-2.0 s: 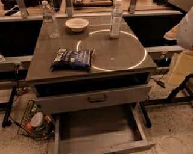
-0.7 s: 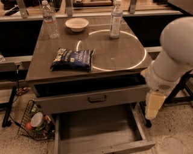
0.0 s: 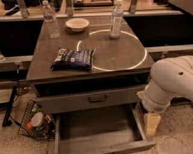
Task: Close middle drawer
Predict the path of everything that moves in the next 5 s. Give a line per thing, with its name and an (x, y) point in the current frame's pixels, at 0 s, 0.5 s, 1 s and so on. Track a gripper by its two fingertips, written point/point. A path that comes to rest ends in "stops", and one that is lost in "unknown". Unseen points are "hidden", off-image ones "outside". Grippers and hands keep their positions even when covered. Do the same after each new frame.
gray wooden drawer with black handle: (98, 130) (98, 130) (98, 130) (98, 130) (98, 130) (98, 130) (98, 130) (98, 129) (97, 124) stops
robot gripper: (137, 94)/(149, 134) (136, 100)/(147, 140) (136, 106)/(145, 145) (133, 112)/(141, 149) (129, 115)/(136, 151) (124, 119)/(130, 153) (121, 123)/(125, 152) (120, 130)/(123, 148) (119, 131)/(120, 139) stops

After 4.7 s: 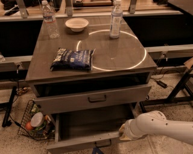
gray wooden drawer with black handle: (97, 124) (97, 124) (97, 124) (97, 124) (97, 124) (97, 124) (97, 124) (97, 124) (97, 124) (96, 121) (95, 117)
robot gripper: (119, 131)/(120, 138) (119, 131)/(120, 138) (119, 124)/(123, 145) (120, 119)/(127, 152) (123, 125)/(128, 151) (126, 131)/(129, 150) (127, 137)/(129, 147) (128, 140)/(128, 144) (127, 139)/(127, 143) (124, 134)/(124, 137) (119, 128)/(119, 131)

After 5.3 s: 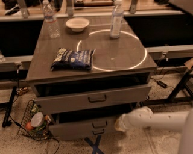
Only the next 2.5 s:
robot gripper: (116, 124)/(115, 127) (117, 121)/(116, 124) (118, 118)/(117, 121) (120, 116)/(120, 120) (126, 119)/(126, 124) (133, 118)/(133, 122)

